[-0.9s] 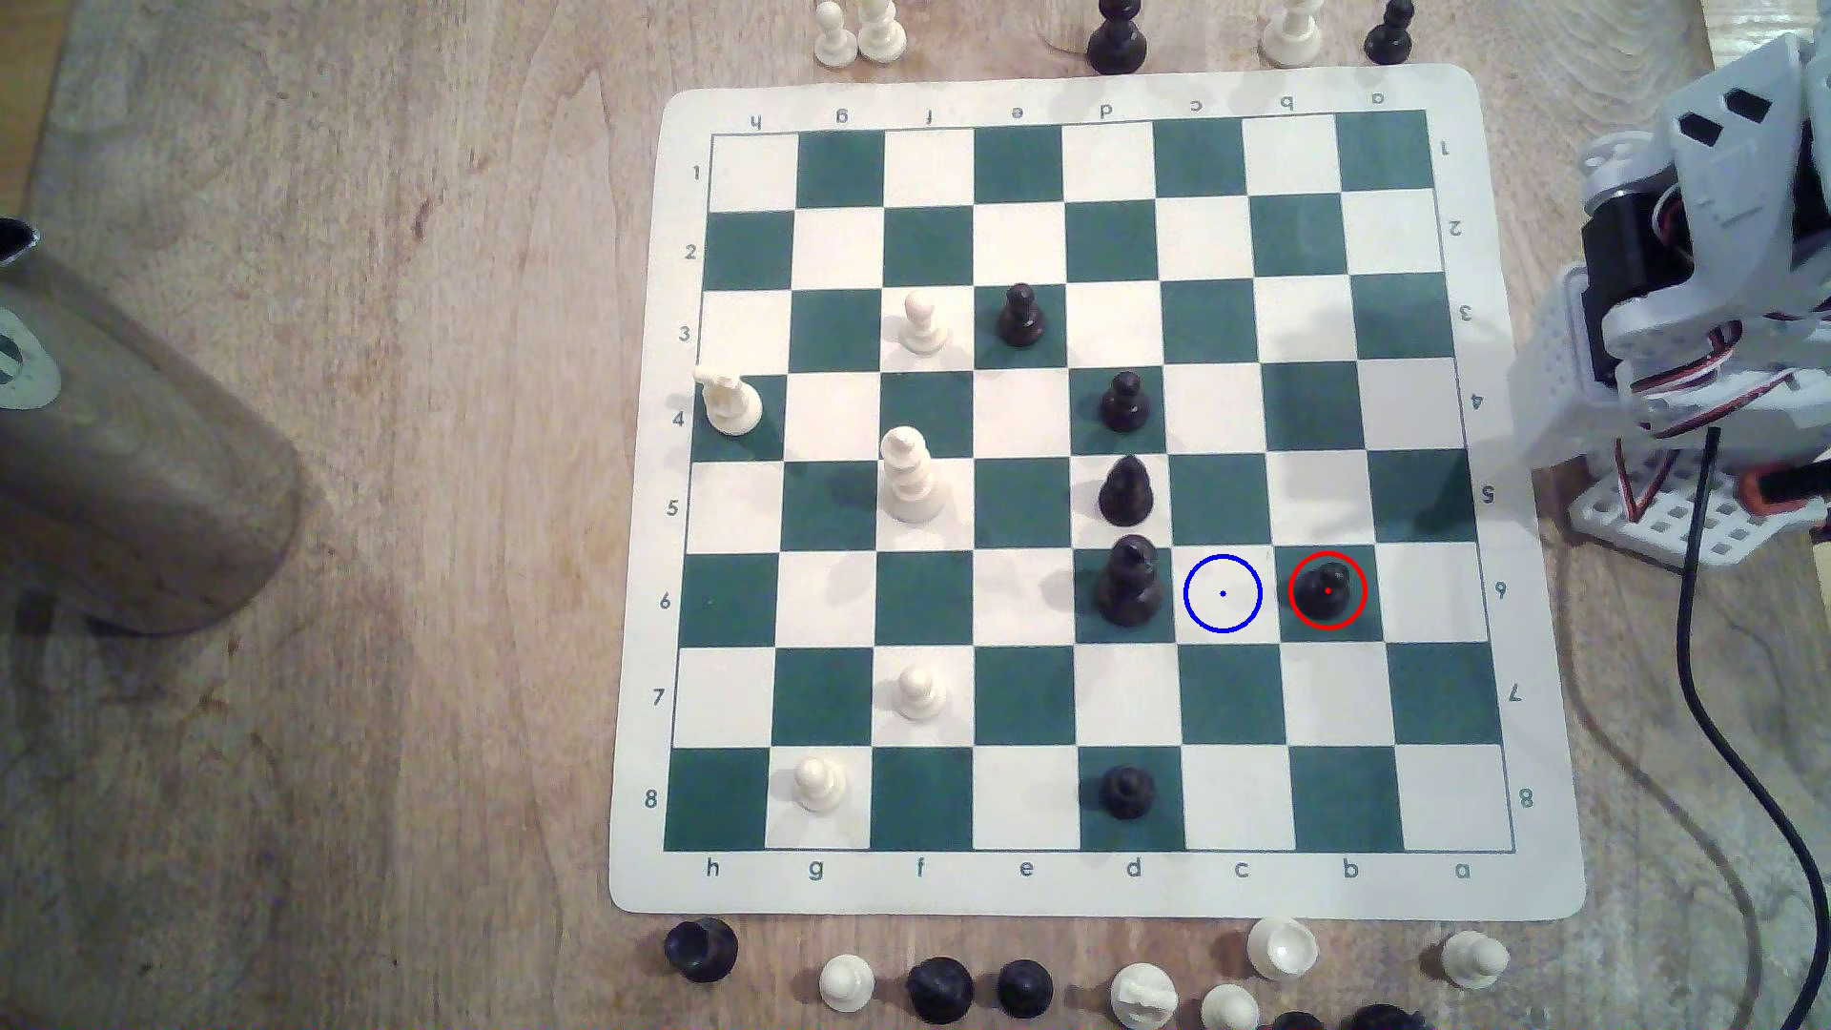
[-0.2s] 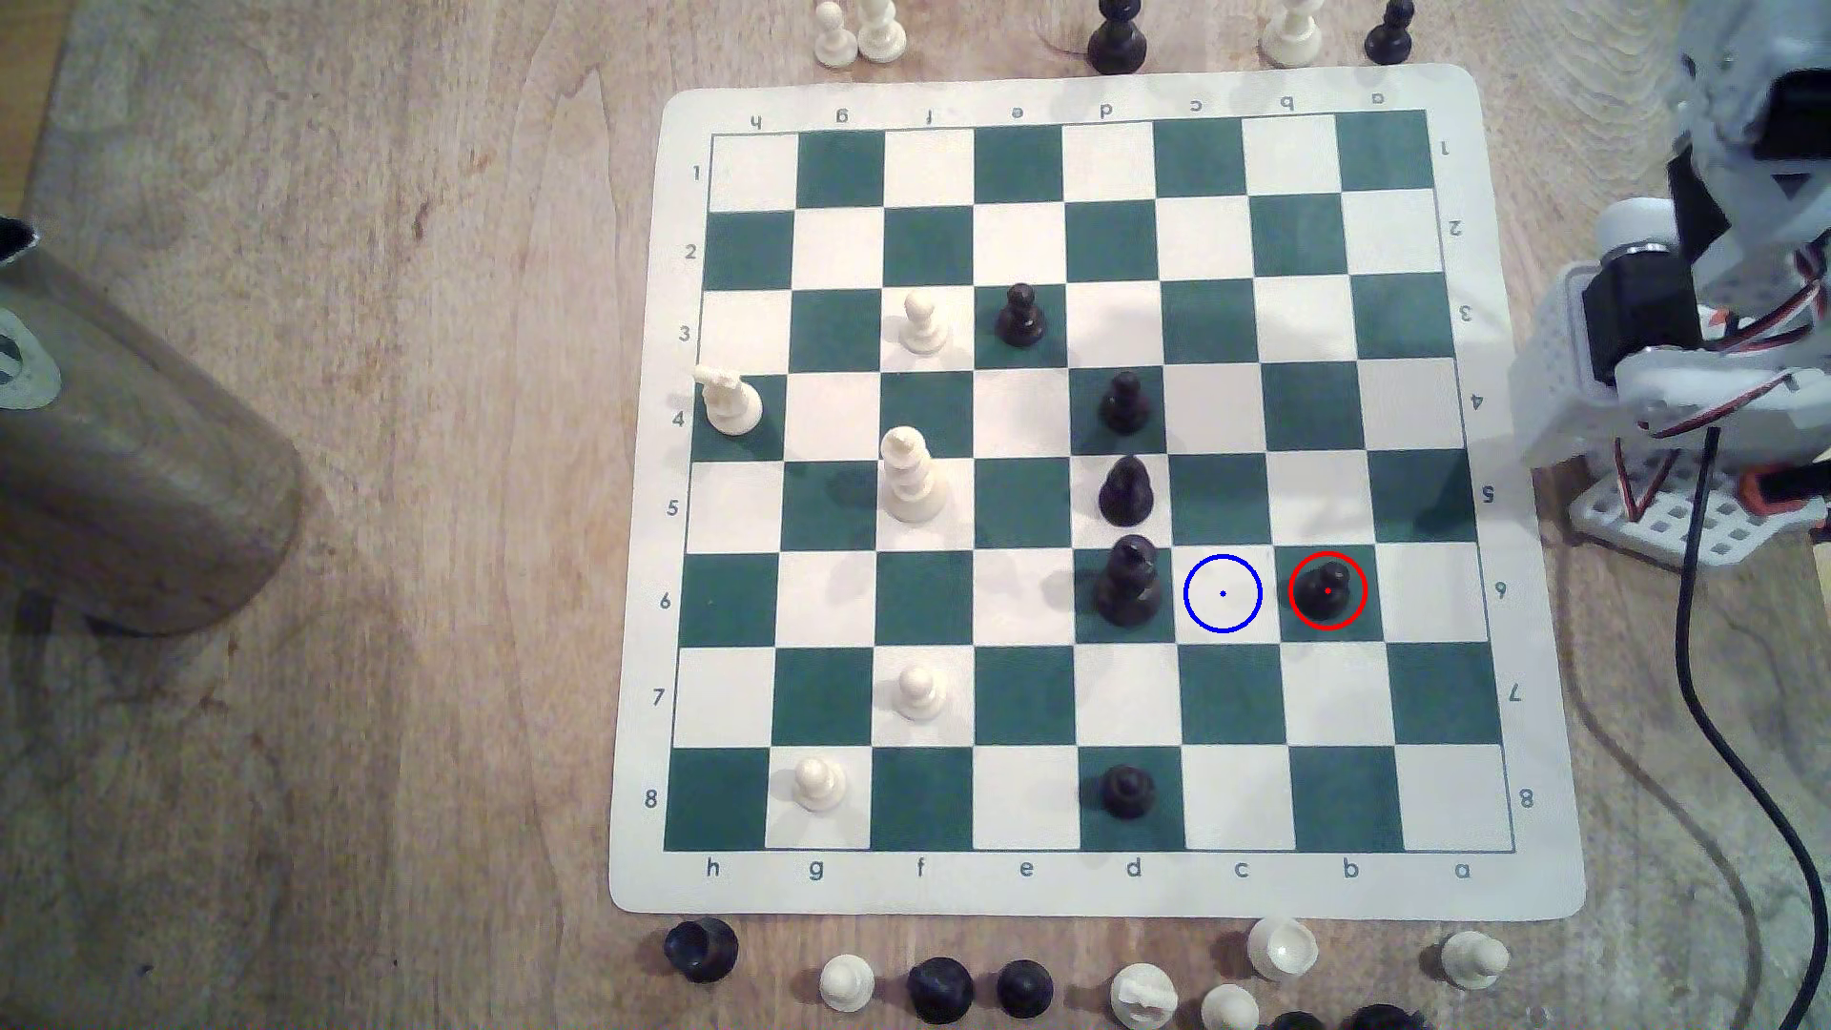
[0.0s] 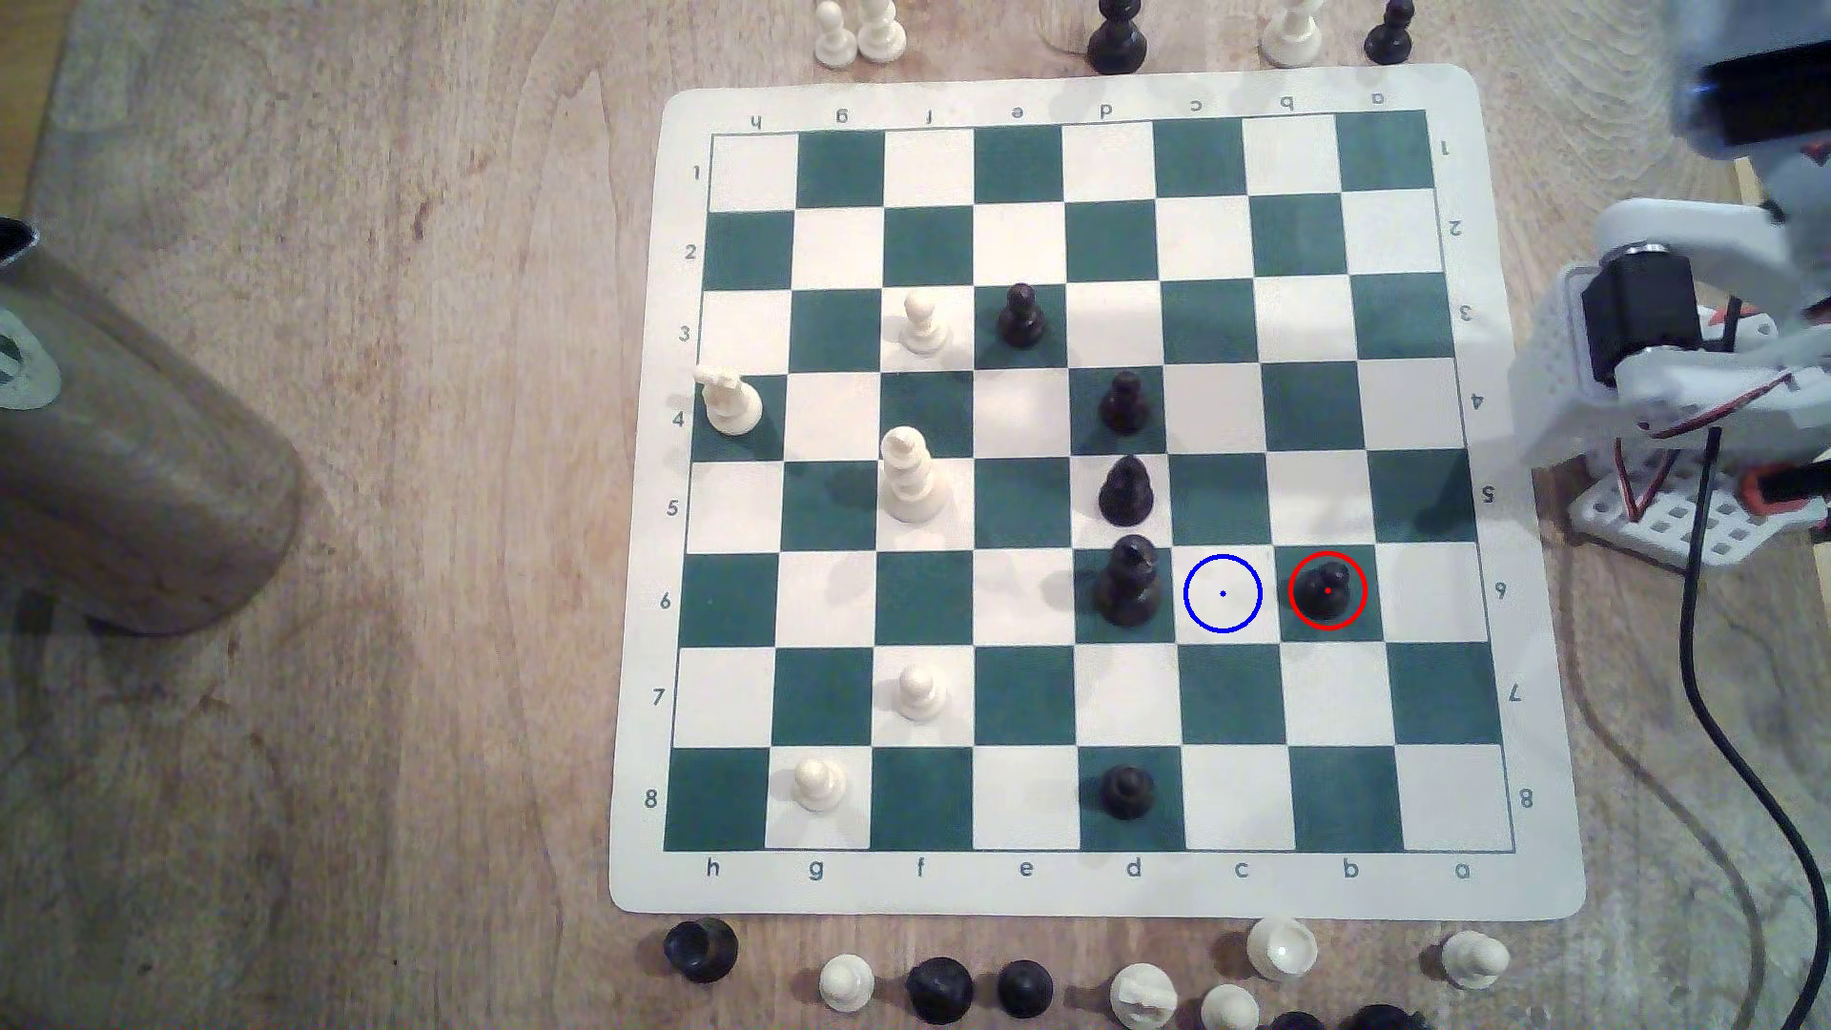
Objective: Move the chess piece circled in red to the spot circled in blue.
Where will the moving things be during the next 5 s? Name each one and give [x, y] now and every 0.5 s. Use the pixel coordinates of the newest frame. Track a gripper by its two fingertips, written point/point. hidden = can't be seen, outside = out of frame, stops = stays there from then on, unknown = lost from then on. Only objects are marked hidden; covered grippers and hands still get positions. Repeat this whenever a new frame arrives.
gripper: outside [1305, 66]/[1308, 97] [1393, 411]/[1428, 469] [1333, 495]/[1353, 538] [1351, 553]/[1388, 612] [1328, 564]/[1362, 615] [1308, 566]/[1335, 608] [1316, 564]/[1336, 595] [1311, 567]/[1328, 594] [1336, 563]/[1346, 578] [1320, 572]/[1330, 588]

